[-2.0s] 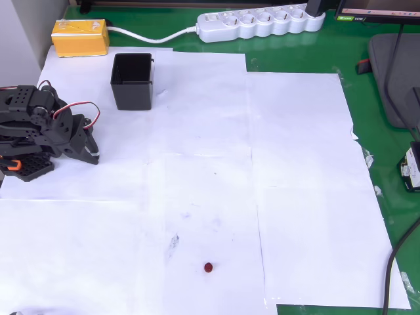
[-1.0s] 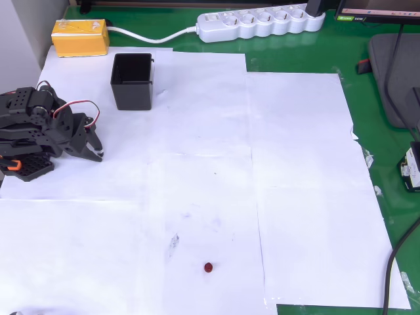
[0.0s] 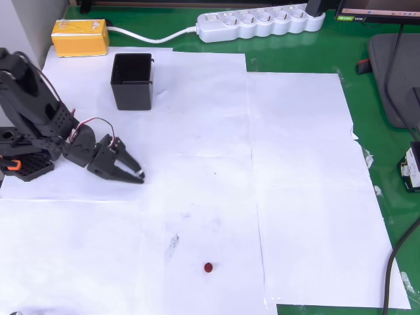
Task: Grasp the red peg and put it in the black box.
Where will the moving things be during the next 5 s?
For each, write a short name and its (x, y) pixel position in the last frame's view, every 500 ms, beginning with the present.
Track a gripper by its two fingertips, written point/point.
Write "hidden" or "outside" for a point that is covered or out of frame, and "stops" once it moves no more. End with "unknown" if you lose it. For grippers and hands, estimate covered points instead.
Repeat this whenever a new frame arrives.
black robot gripper: (142, 182)/(144, 177) (149, 182)/(151, 176) (156, 182)/(157, 176) (162, 190)/(163, 184) (156, 220)/(159, 215) (153, 234)/(161, 221) (159, 243)/(180, 209) (166, 246)/(187, 208) (171, 251)/(191, 211) (180, 263)/(201, 222) (187, 277)/(210, 235)

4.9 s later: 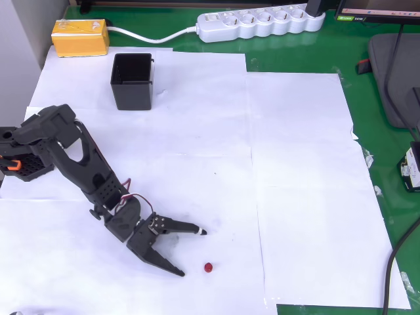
red peg: (208, 268) (208, 268) (208, 268) (208, 268) (208, 268) (206, 267) (195, 262) stops
black robot gripper: (183, 275)/(206, 233) (196, 282)/(218, 239) (199, 282)/(221, 240) (206, 278)/(225, 236) (208, 278)/(228, 236) (208, 278)/(225, 246) (208, 278)/(211, 271) (208, 277)/(216, 263) (204, 274)/(223, 241) (197, 268)/(215, 235) (193, 266)/(212, 233)

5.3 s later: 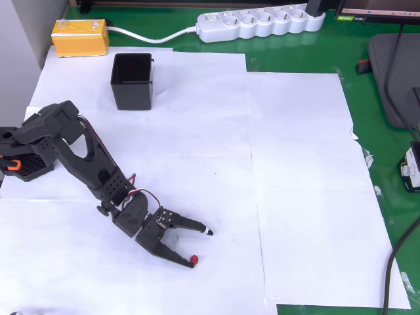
red peg: (194, 260) (194, 260) (194, 260) (216, 229) (235, 179) (198, 120) (169, 81) (152, 71) (134, 60) (131, 75) (129, 86)
black robot gripper: (193, 266)/(213, 234) (193, 266)/(207, 244) (193, 266)/(199, 257) (214, 236)/(219, 224) (234, 187)/(238, 175) (196, 128)/(201, 118) (166, 88)/(171, 79) (147, 77)/(153, 69) (129, 66)/(135, 58) (129, 71)/(143, 51) (131, 74)/(149, 48)

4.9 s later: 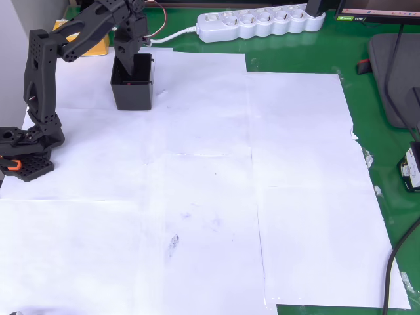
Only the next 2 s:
black robot gripper: (130, 75)/(150, 45) (137, 69)/(142, 63) (126, 104)/(132, 98) (108, 145)/(112, 139) (107, 161)/(108, 155)

